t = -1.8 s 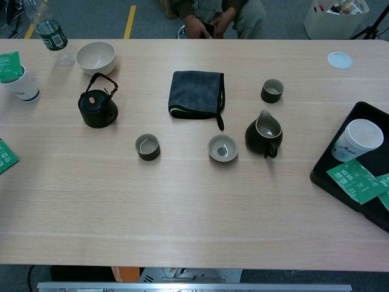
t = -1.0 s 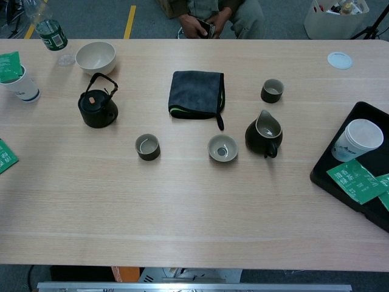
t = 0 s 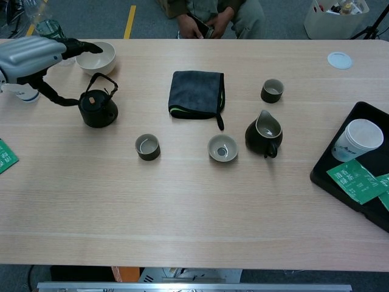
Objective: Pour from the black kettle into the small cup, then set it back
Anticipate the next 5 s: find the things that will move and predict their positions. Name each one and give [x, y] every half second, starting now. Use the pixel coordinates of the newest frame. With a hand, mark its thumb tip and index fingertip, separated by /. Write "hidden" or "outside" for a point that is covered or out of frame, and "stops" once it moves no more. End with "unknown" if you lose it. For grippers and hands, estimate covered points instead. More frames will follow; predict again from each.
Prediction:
black kettle: [98, 105] [98, 105] [98, 105] [98, 105] [96, 107] [95, 109] [95, 109] [95, 109] [95, 109] [95, 109] [92, 112]
robot hand: [80, 102]/[102, 51] [105, 96]/[117, 61] [122, 93]/[126, 71] [123, 95]/[120, 82] [119, 98]/[113, 90] [113, 100]/[106, 91] [107, 108]/[99, 98] [101, 117]/[95, 104] [100, 116]/[95, 102] [99, 114]/[92, 101] [99, 117]/[88, 103]
human hand on the left: [202, 38]/[198, 41] [203, 36]/[197, 40] [204, 35]/[197, 38] [203, 35]/[197, 38] [203, 33]/[196, 37] [202, 34]/[196, 38] [202, 35]/[197, 38] [202, 36]/[196, 39] [199, 35]/[192, 40] [193, 39]/[188, 43] [198, 39]/[192, 42]
human hand on the right: [207, 24]/[212, 36] [207, 24]/[211, 36] [207, 25]/[211, 37] [207, 27]/[211, 37] [210, 23]/[211, 36] [212, 22]/[213, 36] [211, 24]/[214, 37] [210, 25]/[213, 38] [210, 26]/[213, 38] [216, 33]/[218, 41] [221, 36]/[226, 41]

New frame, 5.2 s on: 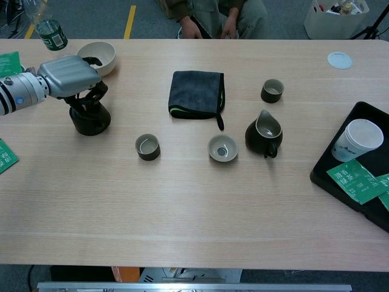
black kettle: [90, 114] [89, 116] [83, 119] [85, 116] [89, 109] [79, 100] [61, 93] [47, 87] [48, 90] [67, 104] [81, 111]
robot hand: [98, 119]/[87, 104] [97, 121]/[84, 106] [93, 123]/[81, 108] [91, 121]/[79, 106] [95, 113]/[78, 101] [96, 96]/[73, 89] [77, 81]/[56, 75] [57, 76]/[39, 67] [58, 82]/[40, 70] [82, 91]/[62, 81] [91, 108]/[77, 97]
human hand on the left: [201, 38]/[196, 42] [222, 2]/[218, 14] [214, 1]/[210, 7] outside outside outside outside outside outside [202, 5]/[197, 11] [203, 2]/[200, 11]
human hand on the right: [222, 36]/[230, 41] [236, 13]/[238, 24] [231, 5]/[234, 9] [230, 2]/[233, 5] outside outside [206, 1]/[210, 4] [202, 2]/[206, 4] outside outside outside

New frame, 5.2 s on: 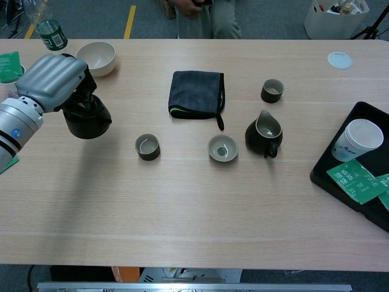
black kettle: [86, 114] [96, 117] [109, 115] [116, 115] [118, 115] [120, 114] [123, 116] [124, 117] [124, 115] [122, 114] [117, 112]
robot hand: [94, 115]/[83, 103] [102, 120]/[95, 109] [116, 121]/[109, 109] [125, 122]/[118, 111] [130, 124]/[123, 113] [134, 125]/[127, 115] [137, 128]/[130, 118] [138, 129]/[131, 118] [138, 128]/[131, 117] [136, 126]/[129, 115] [131, 121]/[122, 110]
human hand on the left: [204, 1]/[201, 10] [191, 2]/[190, 12] [193, 4]/[190, 11] [195, 3]/[193, 11] [205, 3]/[203, 11] [218, 3]/[215, 12] [226, 1]/[222, 10] [215, 1]/[212, 10] [186, 2]/[185, 11] [161, 1]/[163, 10] [155, 1]/[157, 10]
human hand on the right: outside outside outside outside outside [229, 5]/[226, 11] [236, 3]/[235, 9] [228, 3]/[225, 9] [206, 6]/[201, 12] [189, 4]/[182, 16] [185, 5]/[178, 16]

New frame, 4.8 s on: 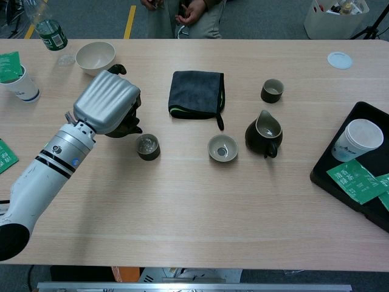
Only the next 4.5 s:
black kettle: [119, 113] [113, 110] [100, 101] [85, 106] [80, 113] [82, 116] [87, 116] stops
robot hand: [134, 124]/[126, 113] [126, 116]/[117, 105] [111, 99]/[97, 91] [93, 103]/[79, 94] [86, 110]/[75, 101] [90, 107]/[79, 104] [97, 91]/[87, 90] [71, 78]/[63, 62] [35, 74]/[23, 49] outside
human hand on the left: [153, 1]/[154, 9] [159, 2]/[162, 10] [186, 3]/[186, 12] [199, 2]/[197, 11] [202, 1]/[200, 10] [207, 4]/[206, 13] [208, 12]/[206, 23] [191, 17]/[191, 27] [170, 15]/[174, 26] [164, 13]/[168, 24]
human hand on the right: [183, 6]/[176, 17] [187, 2]/[180, 14] [207, 2]/[200, 6] [213, 1]/[209, 5] [216, 1]/[211, 6] [220, 4]/[216, 9] [223, 10]/[220, 17] [218, 18]/[213, 25] [211, 24]/[207, 32] outside

